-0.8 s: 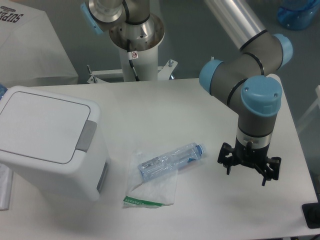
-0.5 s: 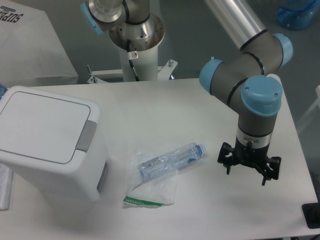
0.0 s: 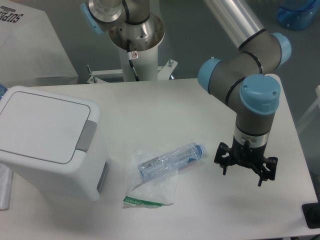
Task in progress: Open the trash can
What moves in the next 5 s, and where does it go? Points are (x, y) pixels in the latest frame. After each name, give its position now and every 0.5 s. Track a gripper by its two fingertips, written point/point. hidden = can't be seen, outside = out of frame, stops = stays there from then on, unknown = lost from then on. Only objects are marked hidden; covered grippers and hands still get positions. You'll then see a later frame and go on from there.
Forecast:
white trash can lid: (42, 127) (42, 127) (42, 127) (42, 127) (42, 127) (42, 127) (42, 127) (24, 113) (7, 105) (6, 107) (6, 107)
gripper: (258, 183)/(226, 172) (248, 184)/(215, 175) (214, 188)/(181, 177) (173, 177)/(137, 166) (137, 152)/(99, 139) (130, 150)/(94, 136) (129, 155)/(93, 142) (126, 155)/(91, 142) (128, 153)/(91, 139) (171, 170)/(134, 160) (236, 186)/(202, 181)

